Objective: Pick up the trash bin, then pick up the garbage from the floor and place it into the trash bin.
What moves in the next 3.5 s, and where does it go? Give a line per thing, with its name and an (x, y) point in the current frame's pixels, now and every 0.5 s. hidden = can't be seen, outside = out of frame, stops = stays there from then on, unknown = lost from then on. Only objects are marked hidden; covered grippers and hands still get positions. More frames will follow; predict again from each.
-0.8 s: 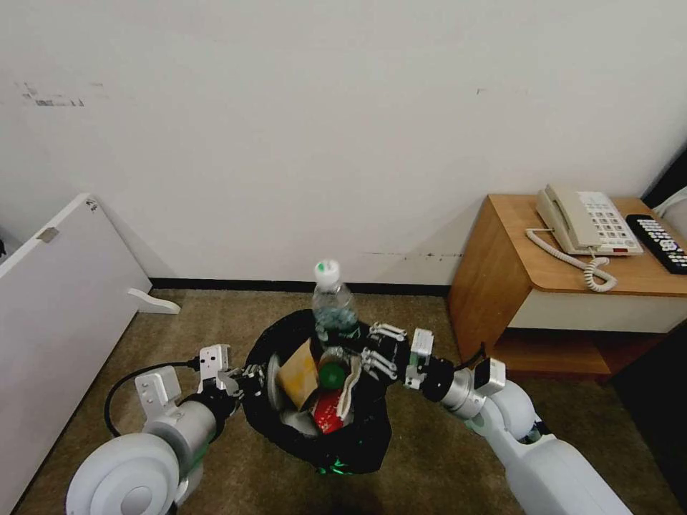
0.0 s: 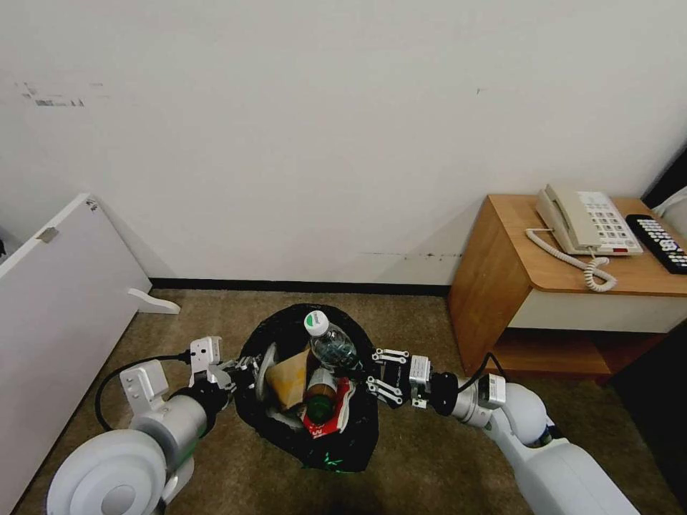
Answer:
trash bin with black liner: (308, 386) (315, 385) (315, 385) (303, 368) (278, 357) (257, 347) (248, 346) (245, 347)
clear plastic bottle with green label: (334, 344) (326, 350) (338, 342) (321, 324) (296, 314) (274, 306) (266, 305) (263, 306)
robot's left gripper: (257, 355) (263, 356) (263, 356) (246, 348) (217, 337) (194, 334) (189, 334) (187, 335)
robot's right gripper: (350, 365) (348, 361) (351, 360) (372, 321) (438, 286) (465, 304) stops

